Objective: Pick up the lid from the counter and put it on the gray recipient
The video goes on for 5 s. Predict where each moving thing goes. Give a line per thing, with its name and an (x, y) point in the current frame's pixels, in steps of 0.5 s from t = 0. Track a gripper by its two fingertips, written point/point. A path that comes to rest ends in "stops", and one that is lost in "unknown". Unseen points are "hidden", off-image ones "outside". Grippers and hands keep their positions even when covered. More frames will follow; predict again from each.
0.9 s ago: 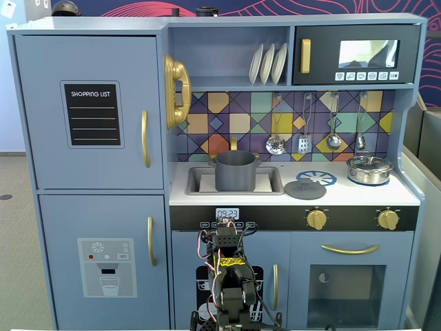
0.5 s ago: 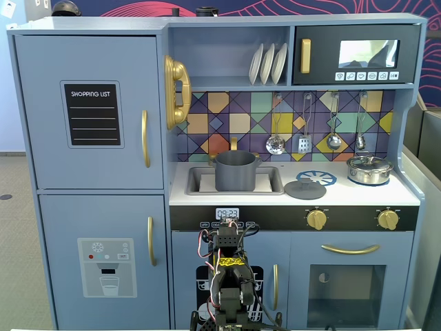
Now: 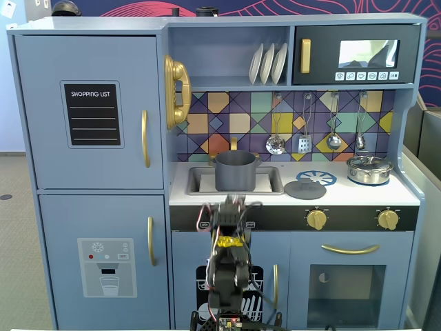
gray pot lid: (305, 189) (305, 189) (305, 189) (305, 189) (306, 189) (310, 188) (311, 178) (283, 158) (243, 142) (235, 151) (236, 155)
black robot gripper: (230, 217)/(236, 217) (265, 176)/(278, 178) (285, 180)/(299, 180) (297, 182)/(312, 182) (302, 182)/(315, 183) (305, 182)/(315, 182) (307, 171)/(314, 172) (279, 152)/(286, 152) (239, 136)/(246, 136) (231, 144)/(238, 144) (232, 149)/(239, 149)

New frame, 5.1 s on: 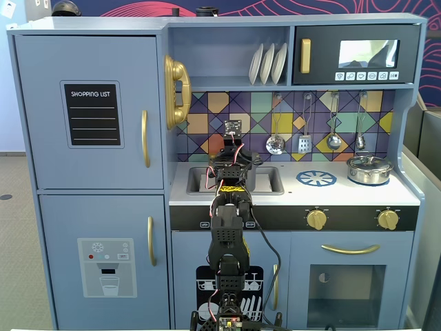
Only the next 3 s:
black robot gripper: (232, 150)/(240, 150) (230, 151)/(243, 151) (231, 151)/(245, 152) (228, 173)/(238, 174) (228, 219)/(234, 219) (226, 240)/(232, 240) (225, 241)/(231, 241)

